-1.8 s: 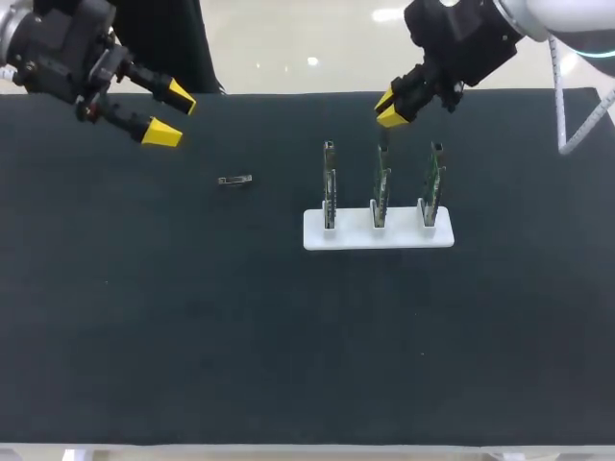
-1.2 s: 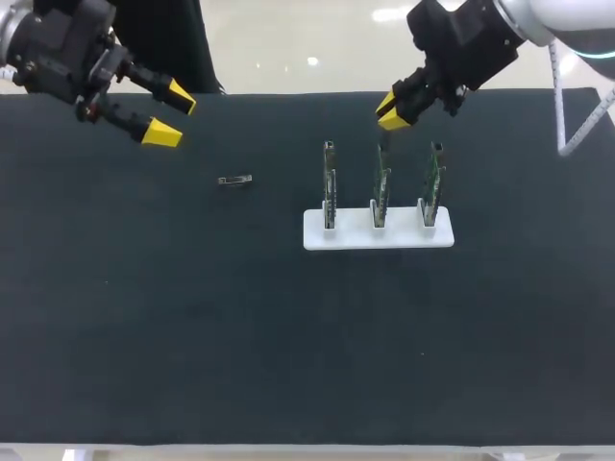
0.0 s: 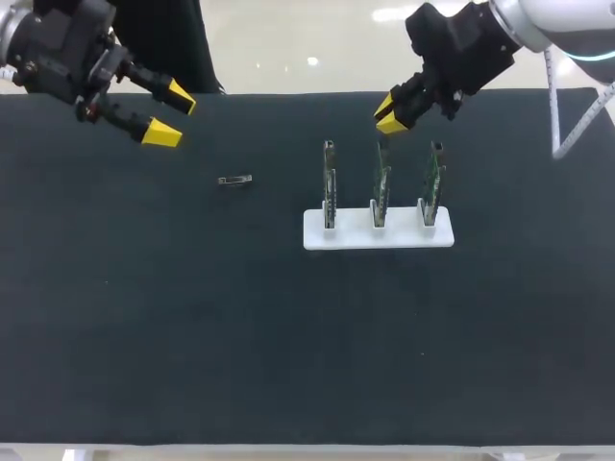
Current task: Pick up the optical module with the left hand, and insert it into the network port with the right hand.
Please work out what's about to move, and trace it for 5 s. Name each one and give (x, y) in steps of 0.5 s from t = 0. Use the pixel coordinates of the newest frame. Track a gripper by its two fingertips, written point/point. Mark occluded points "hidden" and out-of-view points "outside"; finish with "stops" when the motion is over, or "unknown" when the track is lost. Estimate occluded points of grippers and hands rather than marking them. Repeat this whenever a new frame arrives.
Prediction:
silver optical module: (383, 136) (382, 153) stops
robot's right gripper: (382, 127)/(381, 121) (383, 130)/(379, 99) (381, 120)/(380, 114) (379, 129)/(379, 129) (379, 135)/(379, 135) (380, 141)/(380, 140) (379, 142)/(379, 142) (379, 144)/(379, 143) (380, 143)/(379, 143) (390, 124)/(390, 123) (437, 97)/(437, 96)

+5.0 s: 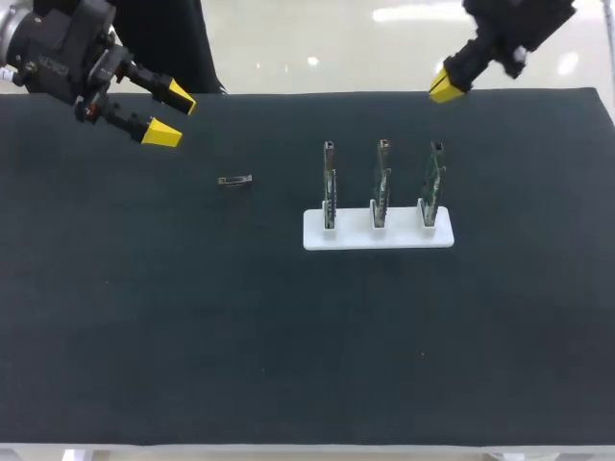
robot's left gripper: (193, 104)/(176, 143) (193, 104)/(176, 143) (193, 104)/(176, 143) (193, 104)/(176, 143) (181, 106)/(168, 144) (157, 109)/(146, 147) (167, 118)/(166, 150) (170, 119)/(167, 149) (194, 137)/(194, 172) (214, 145)/(215, 180) (219, 151)/(220, 183)
robot's right gripper: (437, 97)/(437, 96) (513, 81)/(513, 81) (542, 77)/(542, 77) (543, 94)/(535, 68) (546, 104)/(533, 59) stops

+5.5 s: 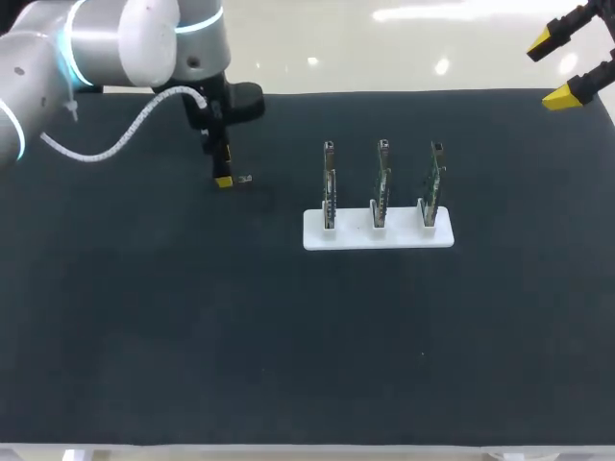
silver optical module: (234, 181) (234, 181) (234, 181) (234, 181) (236, 178) (240, 155) (227, 125) (213, 117) (223, 111) (249, 104) (274, 101)
robot's left gripper: (224, 157)/(226, 188) (225, 159)/(227, 191) (225, 166)/(227, 196) (225, 172)/(227, 195) (225, 176)/(226, 190) (232, 153)/(231, 168) (221, 123)/(215, 138) (211, 112)/(202, 129) (205, 119)/(197, 137) (246, 111)/(240, 132) (278, 106)/(276, 127)

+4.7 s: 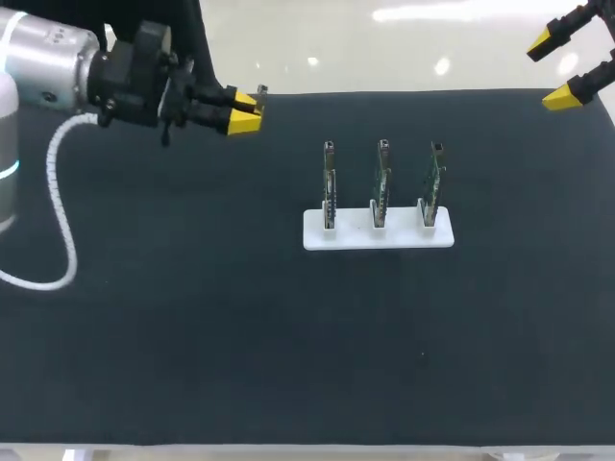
silver optical module: (259, 102) (284, 100) (309, 100) (315, 103) stops
robot's left gripper: (262, 106)/(258, 127) (287, 105)/(287, 126) (312, 107)/(314, 128) (318, 111)/(318, 131) stops
robot's right gripper: (546, 104)/(532, 59) (546, 104)/(532, 59) (546, 104)/(532, 59) (546, 104)/(532, 59) (546, 104)/(532, 59) (544, 101)/(531, 58) (465, 94)/(463, 54) (396, 98)/(402, 57) (359, 105)/(372, 63) (359, 105)/(372, 63) (331, 106)/(342, 64)

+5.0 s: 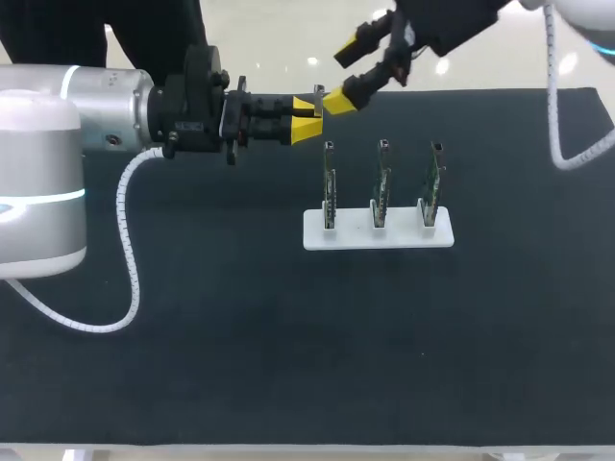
silver optical module: (319, 101) (319, 101) (319, 101) (319, 101) (319, 101) (318, 102) (318, 105) (317, 111) (322, 114) (338, 114) (353, 110)
robot's left gripper: (321, 109)/(321, 129) (321, 109)/(321, 129) (321, 109)/(321, 129) (321, 109)/(321, 129) (321, 109)/(321, 129) (321, 110)/(321, 130) (322, 110)/(321, 130) (321, 97)/(320, 143) (321, 97)/(320, 143) (320, 96)/(319, 143) (297, 106)/(295, 154)
robot's right gripper: (331, 106)/(342, 64) (303, 112)/(315, 68) (307, 107)/(316, 74) (305, 104)/(310, 85) (310, 103)/(313, 87) (313, 98)/(315, 90) (314, 99)/(315, 92) (314, 104)/(315, 96) (318, 106)/(319, 98) (334, 104)/(335, 96) (349, 101)/(350, 93)

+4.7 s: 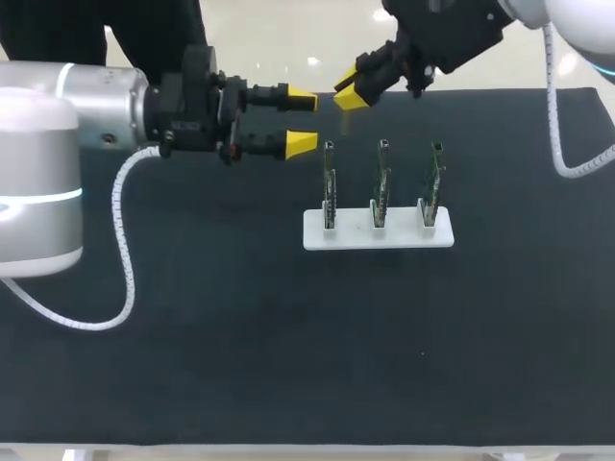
silver optical module: (345, 113) (358, 108) (371, 102) (383, 96) (417, 89) (433, 109) (438, 122) (441, 128) stops
robot's left gripper: (315, 97)/(316, 144) (272, 112)/(266, 159) (238, 106)/(227, 153) (238, 102)/(225, 147) stops
robot's right gripper: (341, 102)/(342, 94) (353, 99)/(354, 92) (358, 98)/(358, 90) (382, 87)/(382, 80) (416, 83)/(415, 76) (433, 102)/(431, 96) (437, 117)/(435, 110) (442, 121)/(440, 114) stops

